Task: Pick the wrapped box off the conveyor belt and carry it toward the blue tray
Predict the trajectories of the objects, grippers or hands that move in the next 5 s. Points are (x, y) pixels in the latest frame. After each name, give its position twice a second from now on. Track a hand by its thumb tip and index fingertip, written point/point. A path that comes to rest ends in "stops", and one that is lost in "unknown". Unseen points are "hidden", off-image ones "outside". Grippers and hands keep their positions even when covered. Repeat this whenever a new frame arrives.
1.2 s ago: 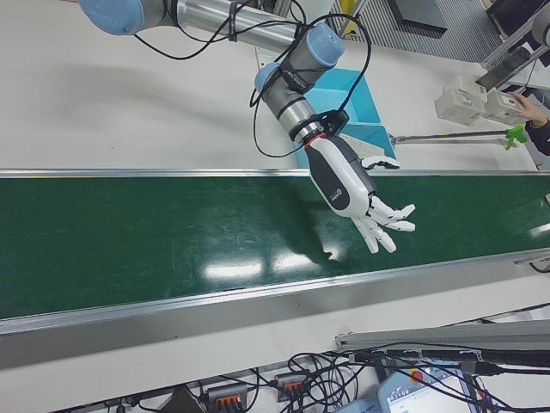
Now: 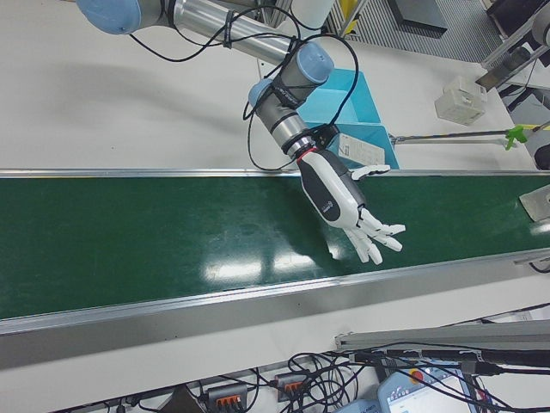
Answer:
large plastic-wrapped white box: (543, 202) (536, 200) (530, 199) (522, 197) (512, 196) (497, 196) (481, 196) (465, 197) (447, 198) (430, 198) (413, 198)
wrapped white carton: (460, 107) (492, 116) (525, 125) hidden hidden hidden hidden hidden hidden hidden hidden
small white printed carton: (464, 93) (464, 93) (464, 93) (464, 93) (509, 120) (537, 142) (535, 149) (533, 155) hidden hidden hidden
white five-fingered robot hand: (389, 168)/(405, 227) (386, 168)/(401, 229) (382, 168)/(398, 231) (379, 170)/(393, 234) (379, 170)/(393, 234) (380, 169)/(394, 233) (380, 169)/(394, 233) (380, 169)/(394, 232) (379, 170)/(392, 232) stops
human hand: outside outside (541, 111)/(545, 107) (502, 105)/(499, 90) outside outside outside outside outside outside (535, 153)/(525, 157)

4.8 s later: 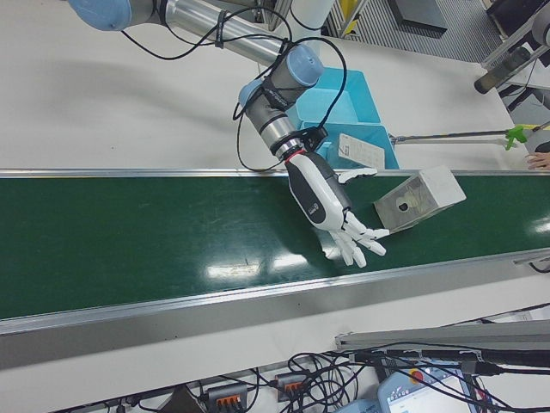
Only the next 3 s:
large plastic-wrapped white box: (419, 199) (404, 197) (389, 196) (381, 185) (402, 138) (409, 105) (394, 94)
white five-fingered robot hand: (376, 171)/(389, 231) (375, 171)/(389, 230) (373, 171)/(388, 228) (374, 163)/(392, 217) (381, 121)/(411, 167) (385, 87)/(419, 133) (386, 63)/(408, 123)

